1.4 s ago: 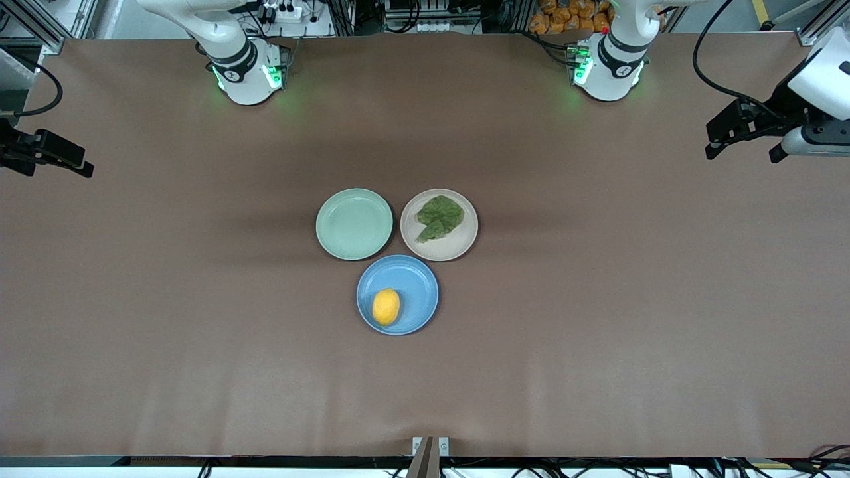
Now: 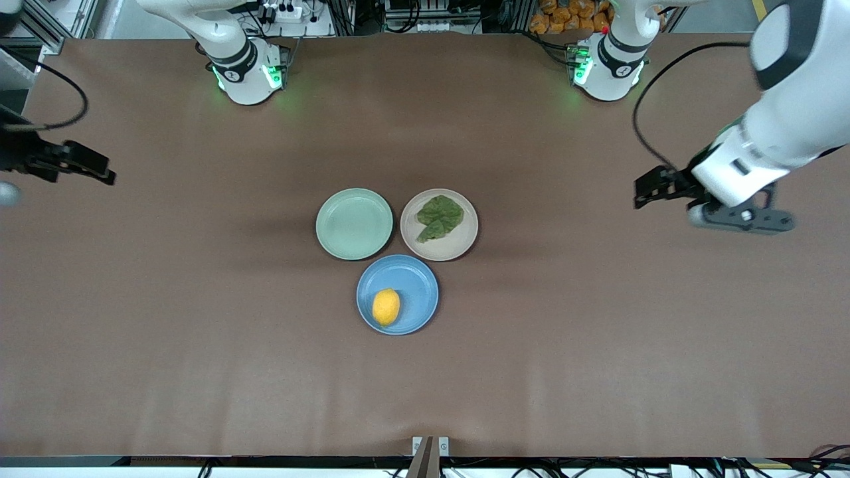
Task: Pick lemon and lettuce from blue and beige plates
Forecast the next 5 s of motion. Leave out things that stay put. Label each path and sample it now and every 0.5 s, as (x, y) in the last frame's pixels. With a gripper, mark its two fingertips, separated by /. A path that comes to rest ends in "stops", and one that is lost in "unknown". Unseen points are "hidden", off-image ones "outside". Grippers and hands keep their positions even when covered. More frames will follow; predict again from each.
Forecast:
yellow lemon: (385, 307) (385, 307) (385, 307) (385, 307) (385, 307) (385, 308) (384, 310) (379, 308) (338, 291) (257, 275) (220, 276)
robot's left gripper: (640, 205)/(690, 210) (551, 235)/(595, 236) (478, 237)/(519, 233) (444, 235)/(481, 229) (431, 232)/(466, 229) (425, 226)/(459, 224) (421, 225)/(451, 224) (428, 222)/(434, 222) (432, 223)/(433, 223) (469, 239)/(470, 238) (547, 271)/(549, 271)
robot's right gripper: (58, 177)/(110, 179) (155, 219)/(202, 226) (274, 251)/(312, 266) (339, 278)/(371, 296) (360, 289)/(390, 306) (372, 293)/(402, 308) (377, 299)/(400, 311) (377, 297)/(397, 309) (339, 280)/(362, 292) (247, 263)/(273, 269) (192, 264)/(219, 265)

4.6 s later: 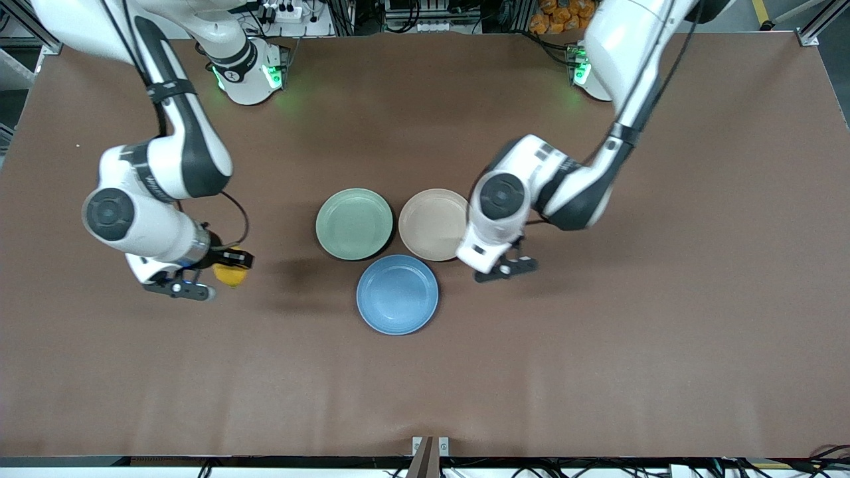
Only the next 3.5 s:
yellow lemon: (231, 271) (215, 278) (199, 285) stops
robot's left gripper: (489, 249)/(491, 249) (571, 273)/(573, 273) (608, 272)/(614, 271) (605, 277)/(638, 270) (609, 265)/(648, 258) (611, 230)/(652, 222) (625, 220)/(668, 211) (658, 195)/(710, 191)
robot's right gripper: (222, 260)/(248, 265) (181, 267)/(207, 267) (183, 280)/(208, 279) (183, 285)/(209, 284) (146, 265)/(185, 265) (134, 258)/(176, 257) (107, 211)/(154, 210) (59, 177)/(110, 176)

